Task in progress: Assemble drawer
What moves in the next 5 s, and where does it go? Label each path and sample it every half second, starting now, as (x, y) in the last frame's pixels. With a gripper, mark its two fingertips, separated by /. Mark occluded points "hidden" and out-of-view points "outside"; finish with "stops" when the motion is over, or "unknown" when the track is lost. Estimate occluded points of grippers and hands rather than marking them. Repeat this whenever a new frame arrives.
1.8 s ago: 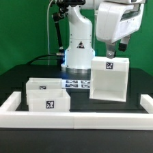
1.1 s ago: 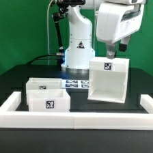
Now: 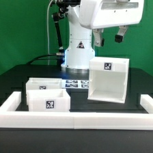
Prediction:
white drawer housing: (108, 80) (108, 80) (108, 80) (108, 80) (108, 80) (108, 80) (108, 80) (108, 80) (109, 80) (110, 81) (116, 87)
gripper: (102, 45)/(117, 42) (97, 44)/(119, 45) (98, 47)/(122, 49) (107, 49)/(130, 51) (117, 56)/(139, 57) (117, 61)/(139, 63) (118, 65)/(140, 67) (125, 66)/(133, 66) (128, 66)/(129, 66) (128, 67)/(129, 67) (134, 71)/(136, 71)

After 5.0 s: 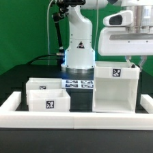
white drawer housing: (116, 87) (118, 89) (120, 91) (120, 90) (121, 90) (123, 90) (130, 90) (134, 93) (137, 93) (135, 94) (134, 94)
gripper: (134, 71)/(136, 71) (140, 74)/(141, 74) (141, 74)/(142, 74) (142, 75)/(143, 75) (141, 75)/(143, 75) (136, 75)/(137, 75) (139, 75)/(140, 75) (142, 78)/(142, 79) (145, 79)/(145, 79) (143, 78)/(148, 80) (142, 74)/outside

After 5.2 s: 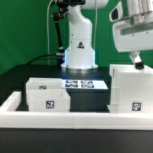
gripper: (142, 69)/outside (137, 69)/outside (125, 68)/outside (103, 66)/(131, 63) (70, 73)/(98, 70) (57, 77)/(83, 74) (48, 85)/(72, 82) (51, 90)/(75, 86) (49, 95)/(72, 93) (50, 99)/(72, 96) (53, 104)/(75, 101)

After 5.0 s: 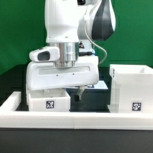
white drawer with knob: (49, 101) (49, 101) (49, 101) (57, 100) (60, 100) (67, 99) (73, 101) (82, 101) (91, 103) (97, 103) (99, 104)
gripper: (53, 104)/(75, 101) (60, 103)/(68, 102) (63, 102)/(64, 102) (69, 101)/(71, 100) (69, 100)/(70, 99) (74, 99)/(75, 98) (72, 99)/(73, 99) (74, 99)/(74, 98) (83, 100)/(83, 100) (88, 101)/(87, 100) (90, 102)/(90, 101)

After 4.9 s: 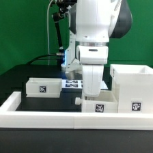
white drawer with knob: (99, 104) (99, 104) (100, 104) (100, 104) (102, 104) (102, 105) (102, 105) (102, 105) (102, 105) (102, 105) (106, 105)
gripper: (89, 102)/(89, 101) (90, 102)/(90, 101) (90, 102)/(90, 101) (92, 101)/(92, 101) (92, 102)/(92, 102) (93, 102)/(93, 102) (93, 102)/(92, 102) (91, 103)/(91, 102) (93, 103)/(93, 102) (92, 103)/(92, 102) (96, 103)/(96, 102)

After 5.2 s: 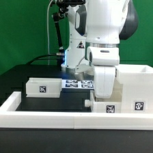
white drawer with knob: (109, 105) (107, 105) (107, 106) (107, 106) (107, 106) (107, 106) (107, 106) (108, 106) (111, 105) (118, 105) (132, 105)
gripper: (98, 103)/(98, 102) (97, 103)/(96, 102) (94, 102)/(93, 95) (91, 91)/(89, 84) (79, 92)/(78, 84) (72, 99)/(72, 90) (75, 107)/(75, 97) (86, 112)/(84, 101) (85, 112)/(82, 101) (97, 111)/(93, 101) (109, 111)/(105, 101)

